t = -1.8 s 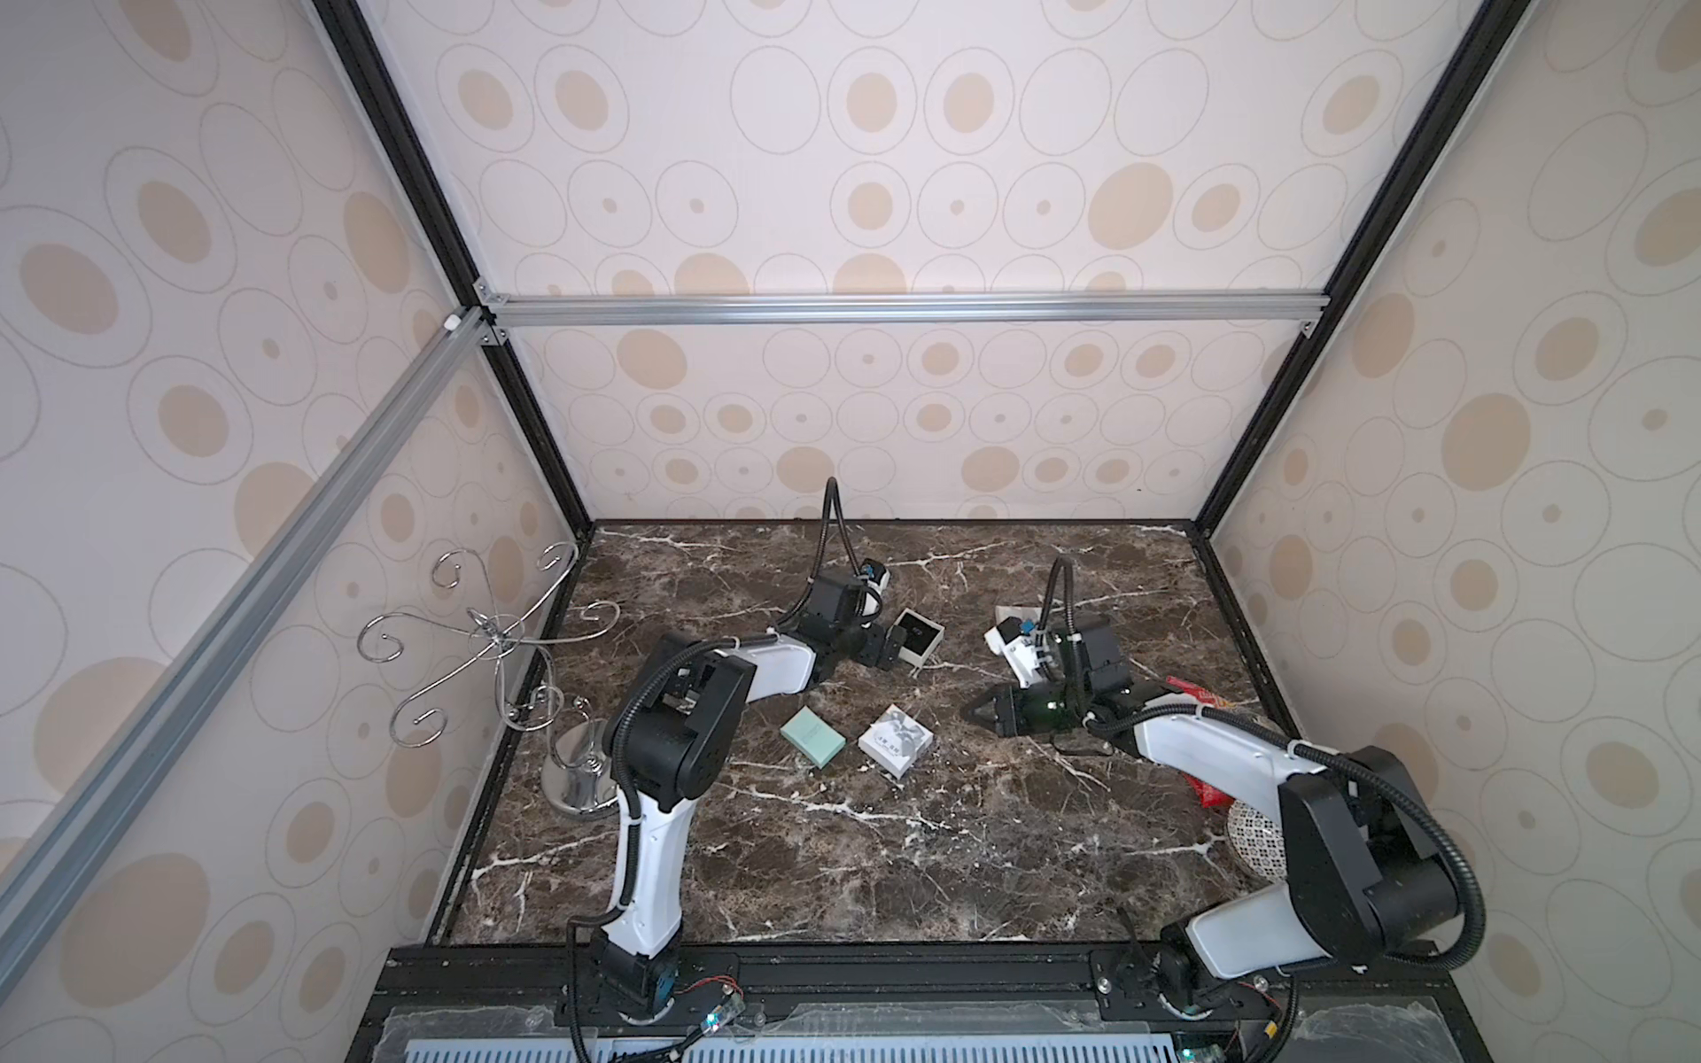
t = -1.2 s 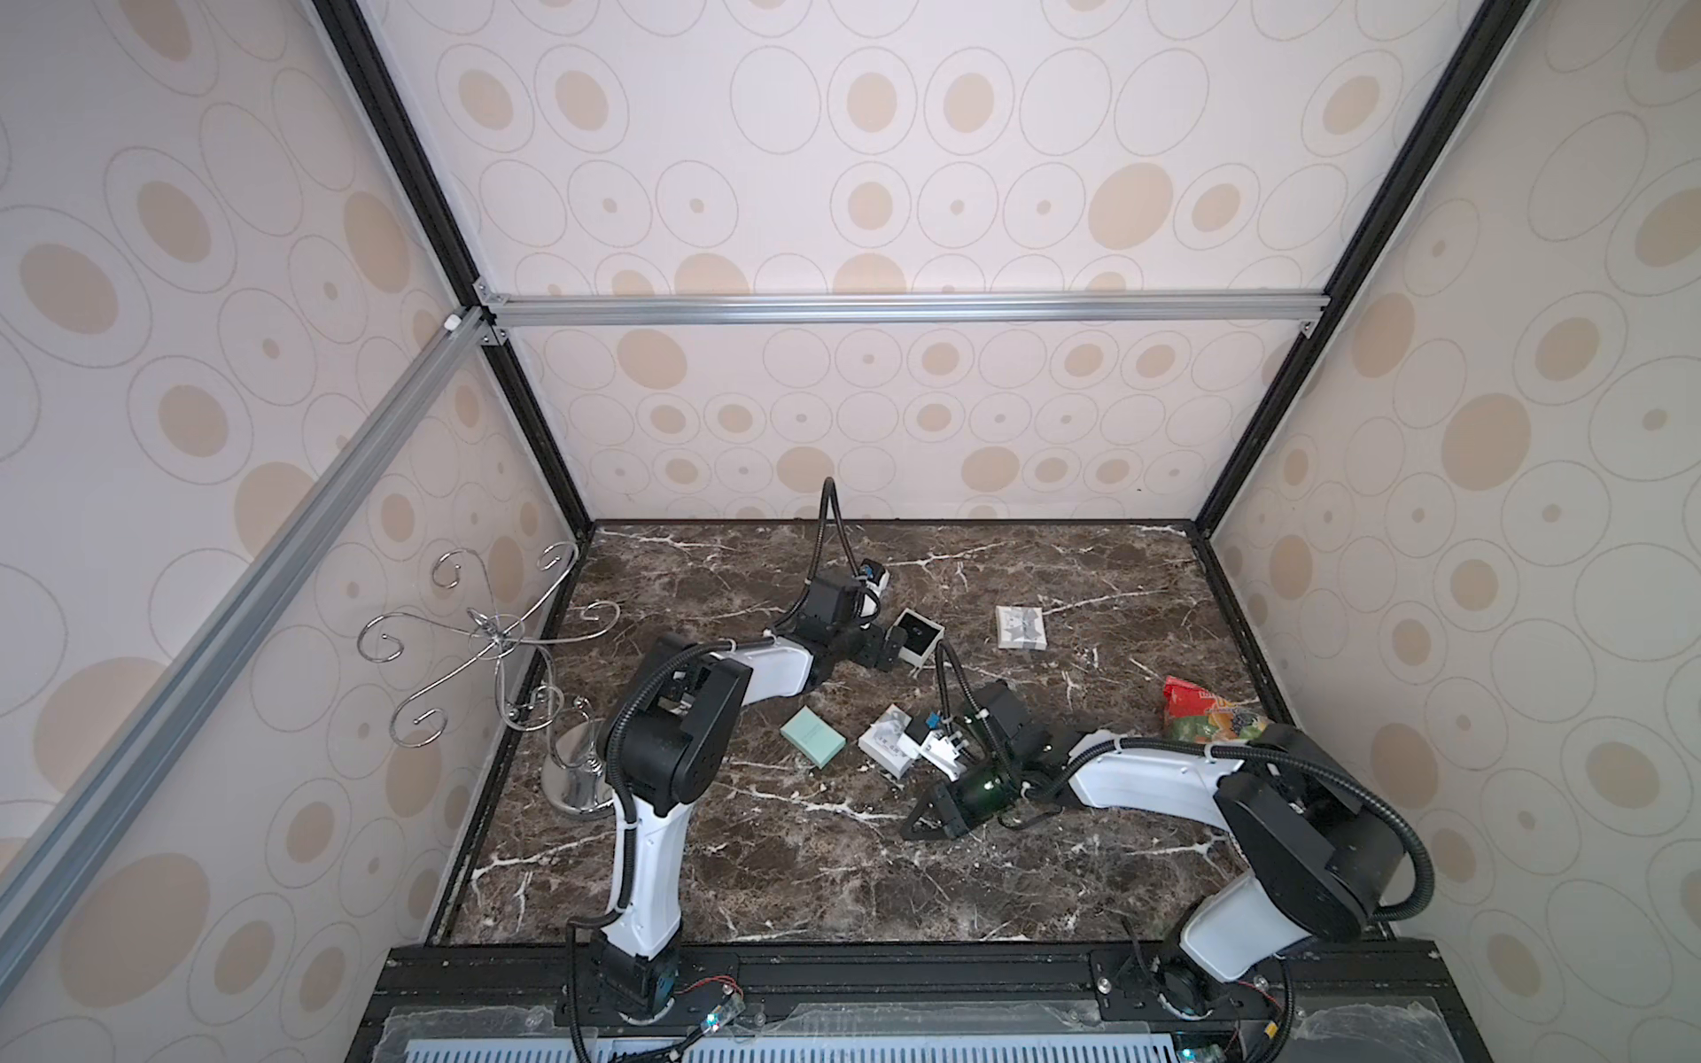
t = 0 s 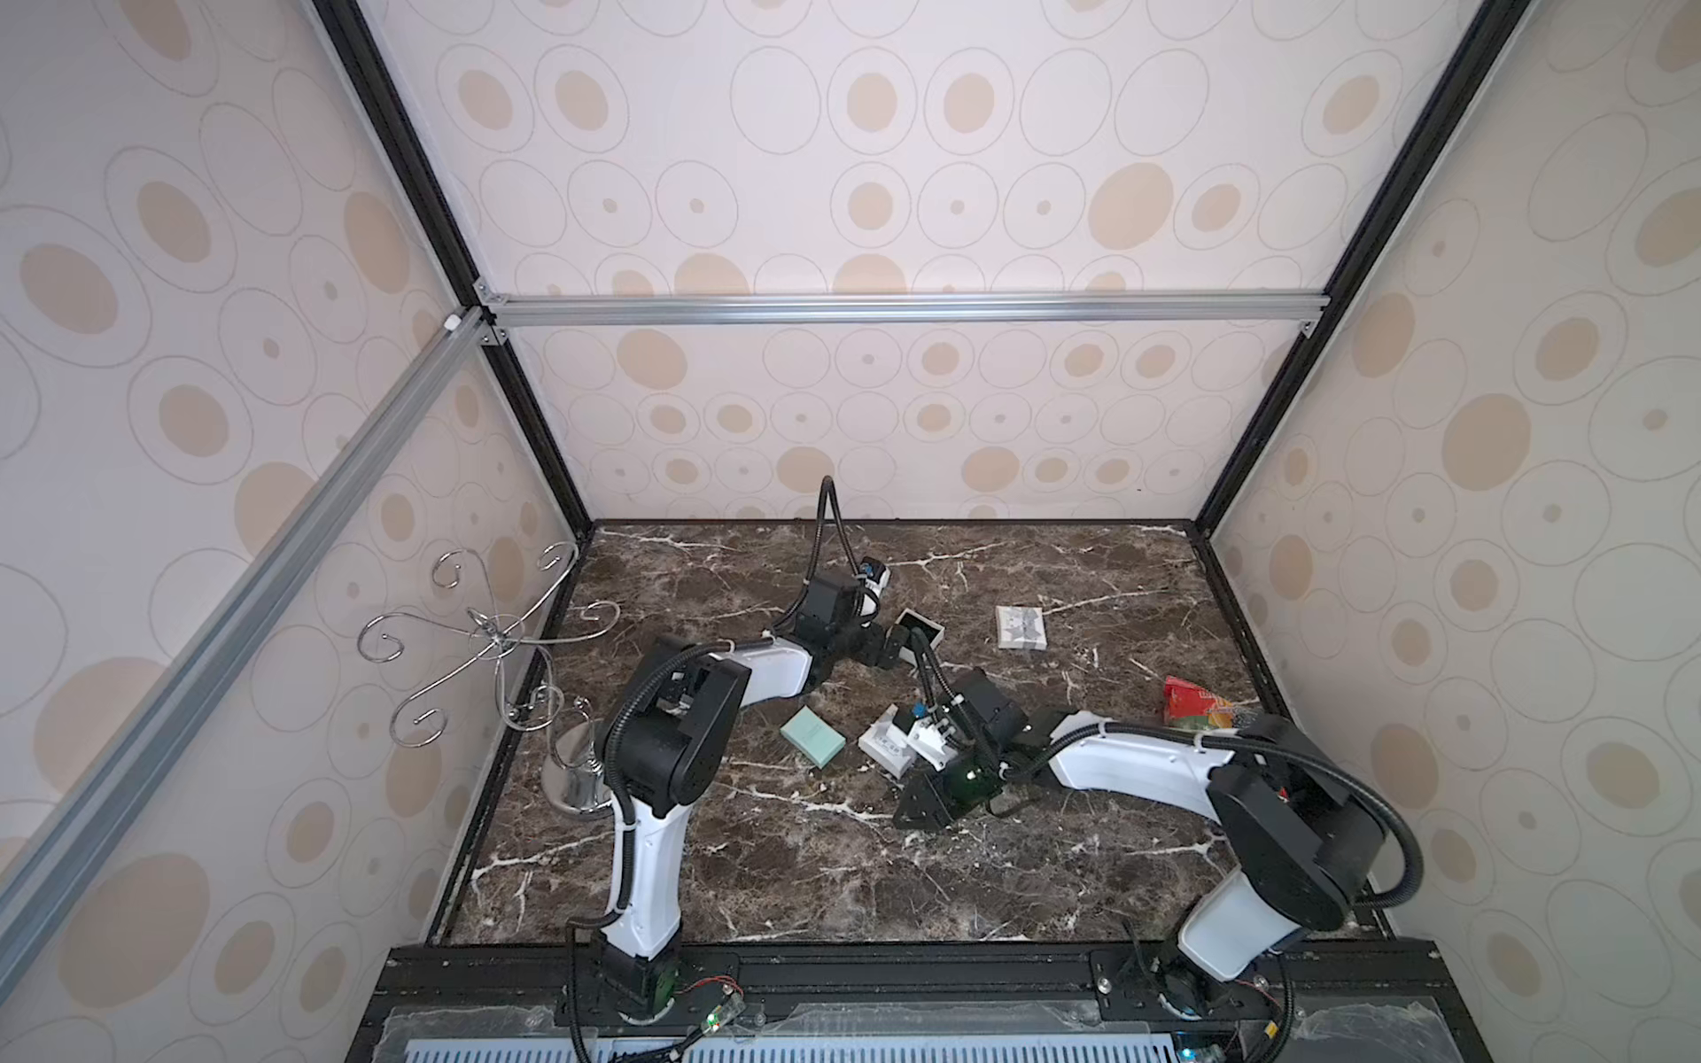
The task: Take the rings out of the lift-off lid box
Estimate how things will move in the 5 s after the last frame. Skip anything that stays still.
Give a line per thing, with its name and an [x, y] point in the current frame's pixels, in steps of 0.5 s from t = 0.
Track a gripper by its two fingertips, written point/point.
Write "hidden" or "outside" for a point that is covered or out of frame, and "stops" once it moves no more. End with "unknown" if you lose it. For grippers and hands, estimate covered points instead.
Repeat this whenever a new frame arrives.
robot's right gripper: [896, 823]/[908, 816] [937, 678]/[968, 663] [917, 625]/[931, 615] [913, 630]/[924, 622] [910, 631]/[918, 624] stops

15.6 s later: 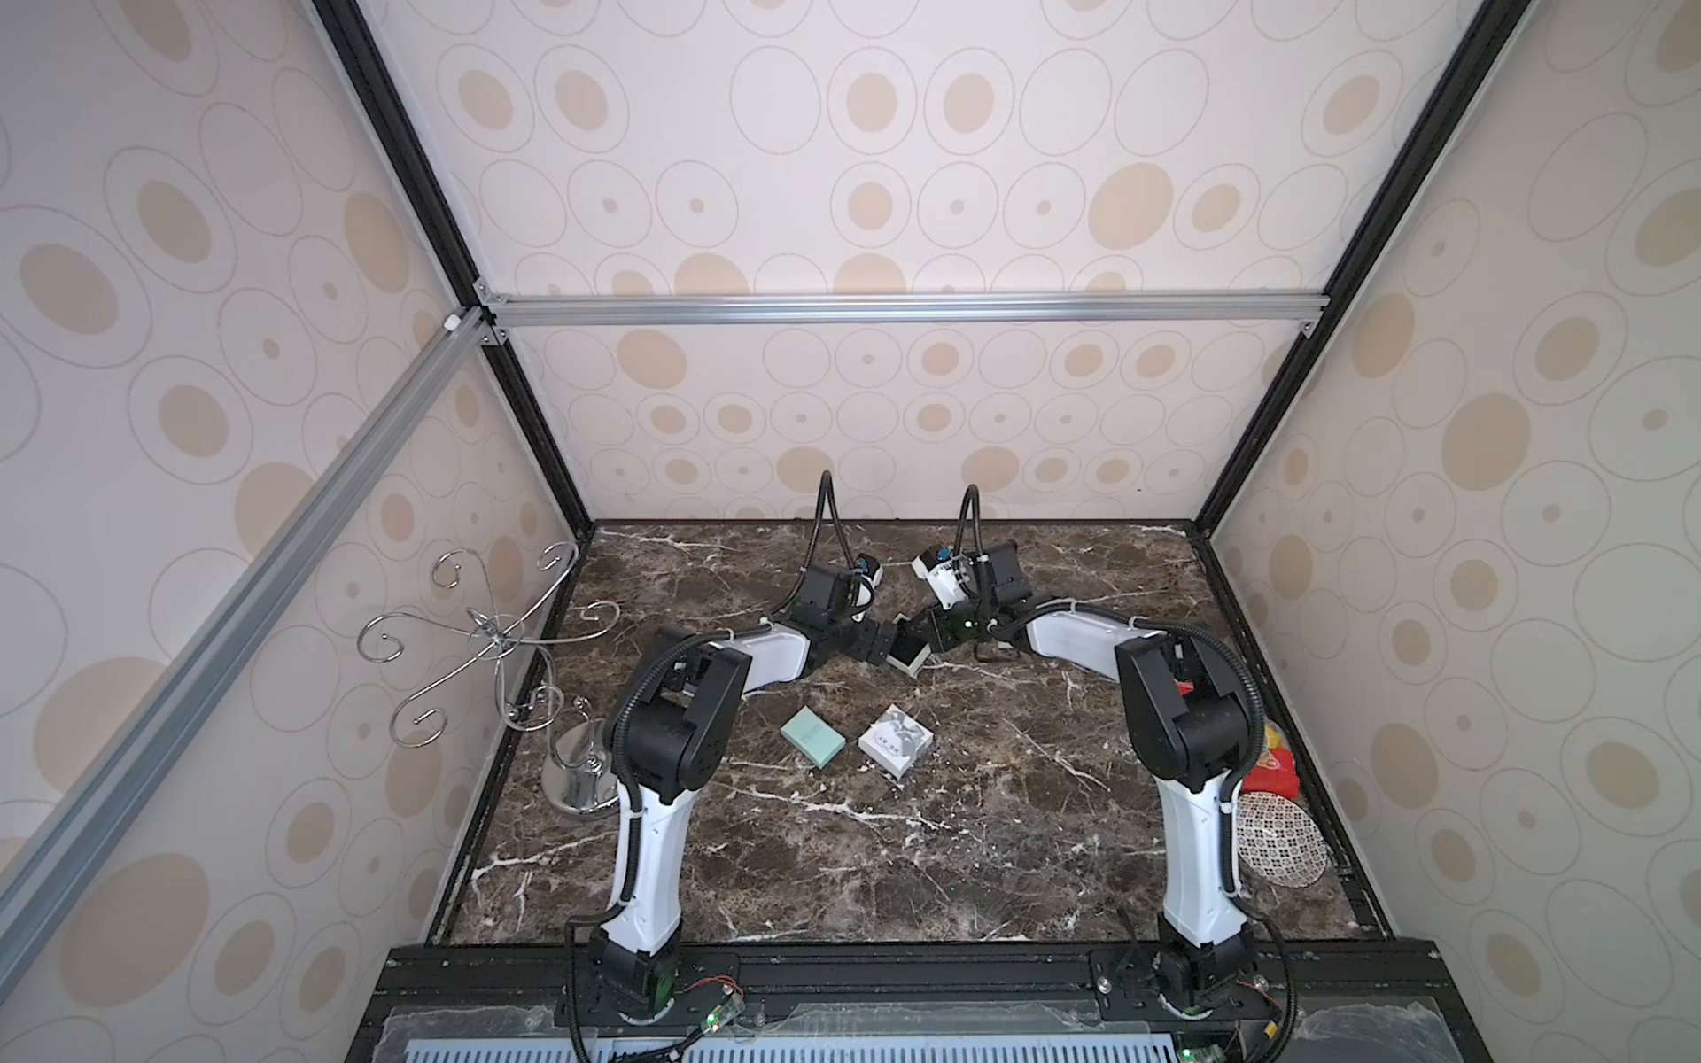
robot's right gripper: [909, 626]/[911, 626] [910, 618]/[912, 618] [928, 624]/[929, 624] [935, 762]/[936, 760] [921, 830]/[923, 829] [908, 828]/[910, 827] [913, 830]/[922, 827] [941, 692]/[991, 678] [982, 621]/[1037, 615] stops

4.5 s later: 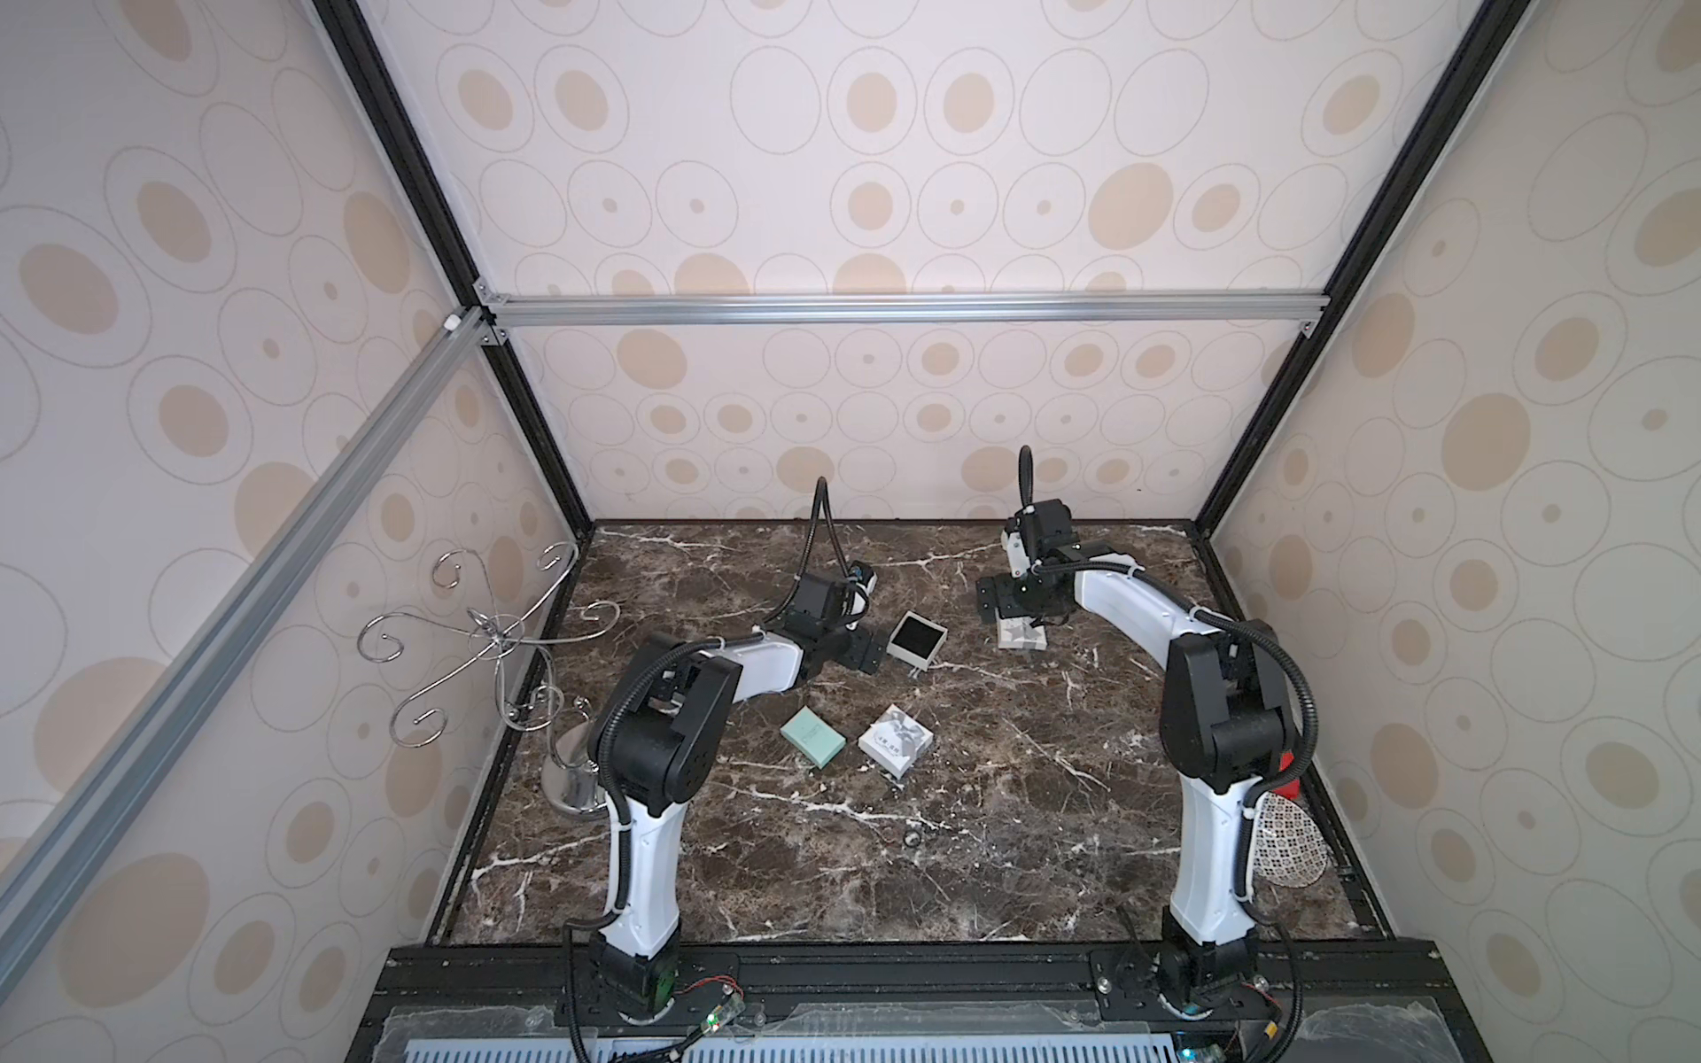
white lift-off lid with bow: [1021, 627] [1021, 627] [1021, 627] [1021, 627] [1021, 627] [1021, 627] [1018, 627] [1002, 624] [977, 619] [957, 620] [943, 625]
robot's right gripper: [981, 608]/[1035, 602] [989, 613]/[1042, 609] [987, 615]/[1041, 611] [988, 620]/[1042, 617] [989, 620]/[1042, 617] [990, 619]/[1044, 616] [990, 624]/[1037, 623] [994, 625]/[1031, 623] [971, 611]/[1007, 603] [917, 616]/[949, 601] [908, 626]/[940, 612]

